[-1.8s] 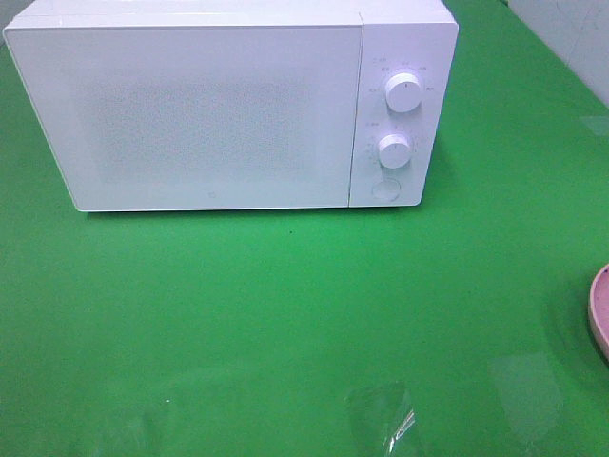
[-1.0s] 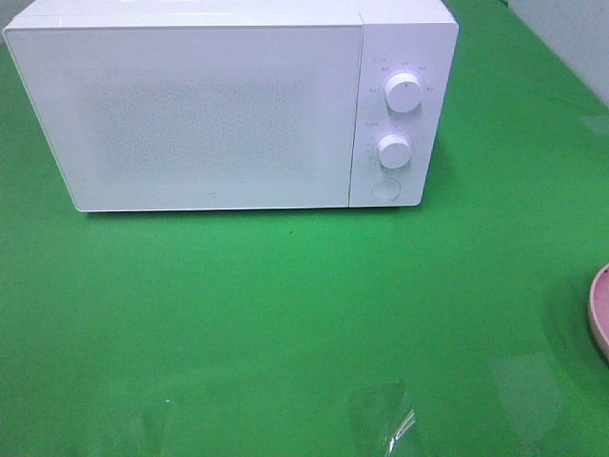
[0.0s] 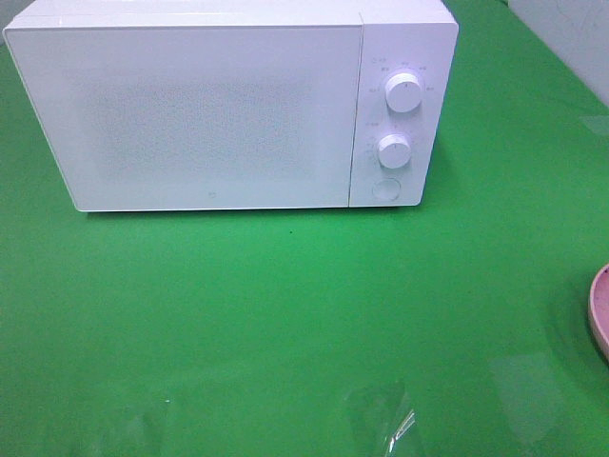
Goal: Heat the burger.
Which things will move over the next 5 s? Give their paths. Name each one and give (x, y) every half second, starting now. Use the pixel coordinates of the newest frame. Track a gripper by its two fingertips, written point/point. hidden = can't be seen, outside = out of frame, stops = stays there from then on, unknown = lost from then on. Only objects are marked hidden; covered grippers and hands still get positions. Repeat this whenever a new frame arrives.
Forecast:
black robot gripper: outside outside (582, 141)/(590, 141) (559, 129)/(569, 129) (509, 143)/(519, 143) (464, 167)/(473, 167) (429, 186)/(437, 186) (428, 174)/(436, 175) (435, 198)/(439, 204) (434, 222)/(436, 232) (416, 222)/(418, 230)

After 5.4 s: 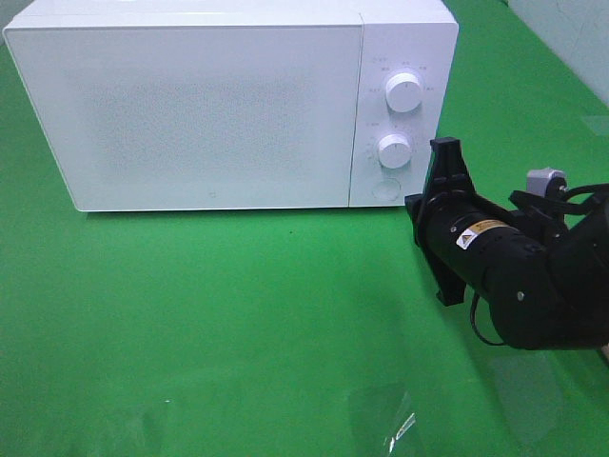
white microwave door: (197, 119) (197, 119) (197, 119) (197, 119) (197, 119) (187, 134) (161, 172) (137, 195) (116, 207) (111, 209) (111, 209)
black robot gripper: (408, 198)/(409, 206) (387, 196)/(388, 202) (385, 190)/(386, 197) (383, 187)/(384, 194) (382, 184)/(383, 191) (381, 183)/(382, 190) (380, 182)/(381, 189) (374, 182)/(376, 189) (365, 184)/(367, 191) (380, 210)/(383, 218) (396, 229)/(400, 237)

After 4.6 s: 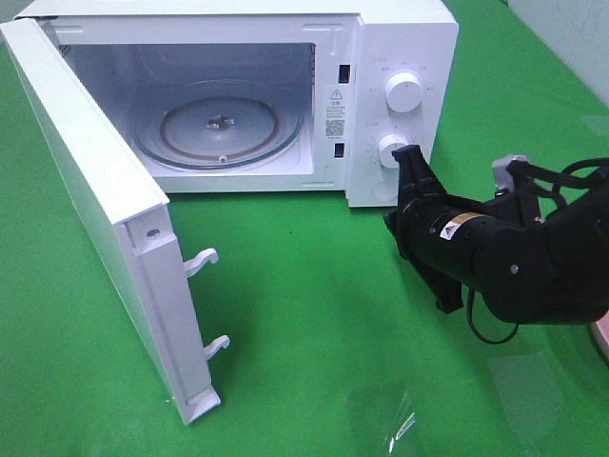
black robot gripper: (385, 214)/(388, 222) (399, 233)/(403, 240) (438, 276)/(445, 281) (486, 316)/(497, 320) (525, 327)/(534, 330) (560, 328)/(565, 325) (595, 328)/(597, 321) (589, 338)/(607, 324) (569, 347)/(607, 329) (569, 347)/(607, 329) (591, 345)/(607, 332)

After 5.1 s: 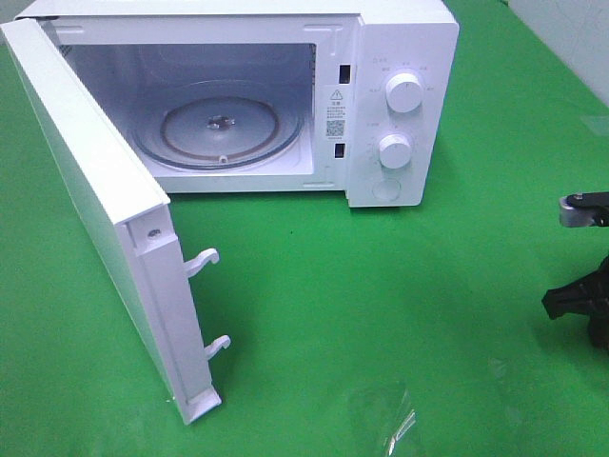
pink plate: hidden hidden hidden hidden hidden hidden (607, 257) (607, 246) (591, 238) (547, 231) (487, 229)
burger: hidden hidden hidden hidden hidden hidden hidden (607, 190) (592, 182) (537, 177) (454, 179)
black robot gripper: (597, 345)/(607, 333) (603, 348)/(607, 335) (607, 350)/(607, 337) (607, 360)/(607, 347) (607, 328)/(607, 316) (607, 321)/(607, 307) (607, 311)/(607, 296) (607, 298)/(607, 281) (605, 288)/(605, 271) (578, 275)/(580, 258) (526, 269)/(528, 252)

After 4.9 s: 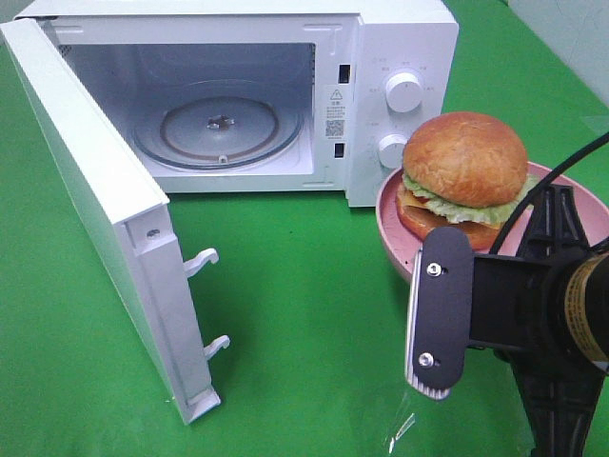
pink plate: (495, 231) (454, 219) (395, 213) (402, 218) (400, 219) (393, 217) (372, 216) (338, 203) (301, 198) (273, 179) (252, 166)
burger: (464, 181) (410, 173) (344, 174) (352, 184) (352, 187) (348, 186) (328, 186) (298, 173) (264, 169) (243, 149) (227, 134)
black robot gripper: (533, 270)/(535, 253) (498, 262)/(500, 245) (449, 270)/(453, 253) (472, 266)/(476, 249) (481, 264)/(485, 248) (479, 264)/(484, 248) (453, 261)/(457, 245) (410, 245)/(414, 229) (363, 233)/(367, 219) (327, 209)/(332, 195) (300, 191)/(304, 178)

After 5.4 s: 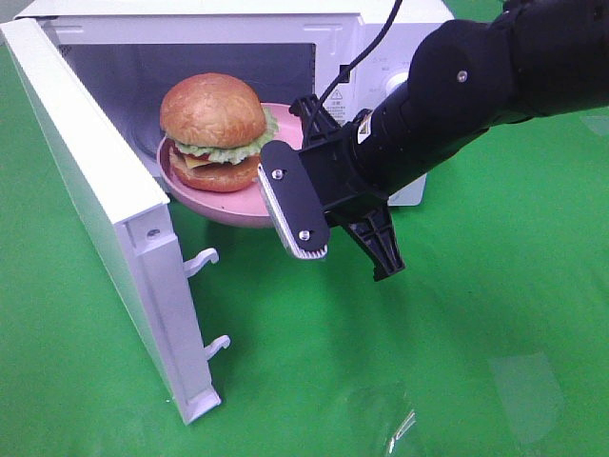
pink plate: (240, 164) (224, 156) (211, 147) (211, 135) (214, 124) (214, 118) (206, 120) (201, 123) (216, 125) (223, 121) (226, 119)
burger: (216, 132) (202, 125) (193, 116) (193, 106) (199, 96) (201, 89) (191, 90) (185, 92) (198, 94) (201, 92) (203, 90)
black robot gripper: (284, 186)/(287, 173) (262, 176)/(265, 164) (243, 166)/(247, 153) (233, 153)/(237, 142) (231, 143)/(234, 132) (228, 137)/(231, 127) (219, 139)/(222, 129) (214, 142)/(217, 128) (224, 144)/(226, 120) (231, 151)/(227, 109) (235, 155)/(227, 103)

